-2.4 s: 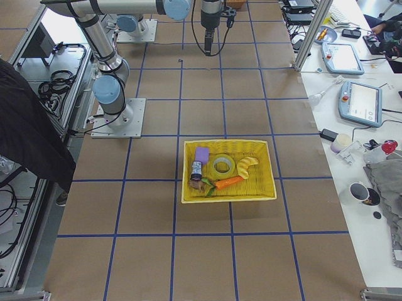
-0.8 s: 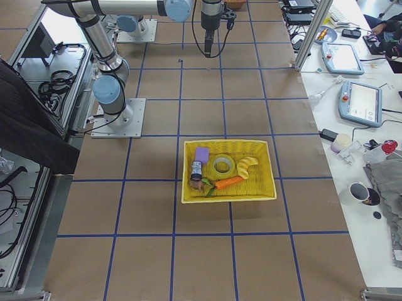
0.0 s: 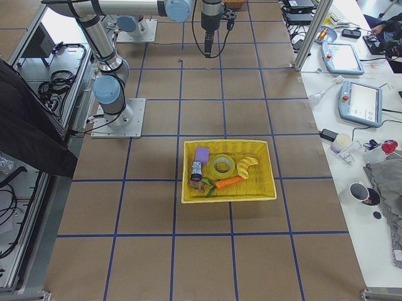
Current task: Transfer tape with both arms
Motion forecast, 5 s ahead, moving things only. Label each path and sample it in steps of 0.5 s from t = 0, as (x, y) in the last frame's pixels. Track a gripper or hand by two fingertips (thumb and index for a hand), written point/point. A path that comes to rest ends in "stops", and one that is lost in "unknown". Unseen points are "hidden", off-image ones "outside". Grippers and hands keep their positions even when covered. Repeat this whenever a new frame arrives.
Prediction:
yellow tape roll: (222, 166) (222, 166) (222, 166) (222, 166) (222, 166) (222, 166) (222, 166) (225, 163) (228, 144) (229, 111) (231, 78)
left gripper: (208, 58)/(208, 55) (212, 81)/(212, 78) (215, 103)/(217, 100) (219, 126)/(222, 122) (222, 152)/(224, 147) (221, 163)/(224, 159) (219, 164)/(221, 161) (224, 158)/(225, 156) (228, 138)/(229, 136) (229, 105)/(230, 103) (231, 73)/(232, 71)

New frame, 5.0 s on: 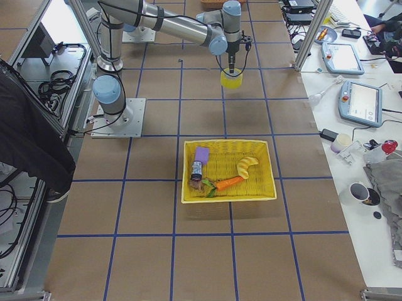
yellow tape roll: (231, 78) (224, 72) (219, 67) stops
left gripper: (231, 73)/(232, 71) (224, 67)/(225, 65) (220, 61)/(220, 59) (222, 57)/(221, 55) (222, 54)/(221, 51) (218, 58)/(218, 55) (214, 62)/(215, 59) (212, 63)/(213, 60) (213, 59)/(215, 56) (216, 59)/(216, 56) (217, 58)/(217, 56)
right gripper: outside outside outside outside outside outside outside outside (220, 35)/(220, 33) (220, 45)/(220, 43) (220, 54)/(220, 51)
human hand: outside outside outside outside outside outside outside (71, 118)/(69, 123) (63, 121)/(60, 126) (58, 122)/(55, 128) (57, 121)/(55, 127)

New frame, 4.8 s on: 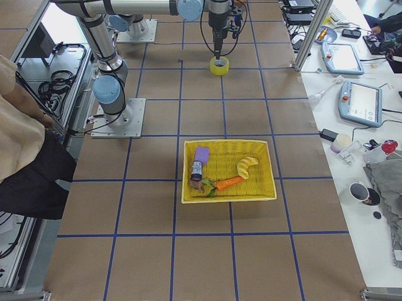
yellow tape roll: (219, 66) (220, 66) (220, 65) (225, 41) (229, 16) hidden hidden hidden hidden hidden hidden
right gripper: (220, 53)/(220, 50) (220, 58)/(220, 55) (221, 62)/(221, 59) (225, 37)/(225, 35) (229, 13)/(229, 11) outside outside outside outside outside outside
human hand: (54, 123)/(51, 129) (64, 118)/(62, 124) (73, 112)/(70, 118) (58, 90)/(53, 95) (44, 69)/(35, 71) outside outside outside outside outside outside

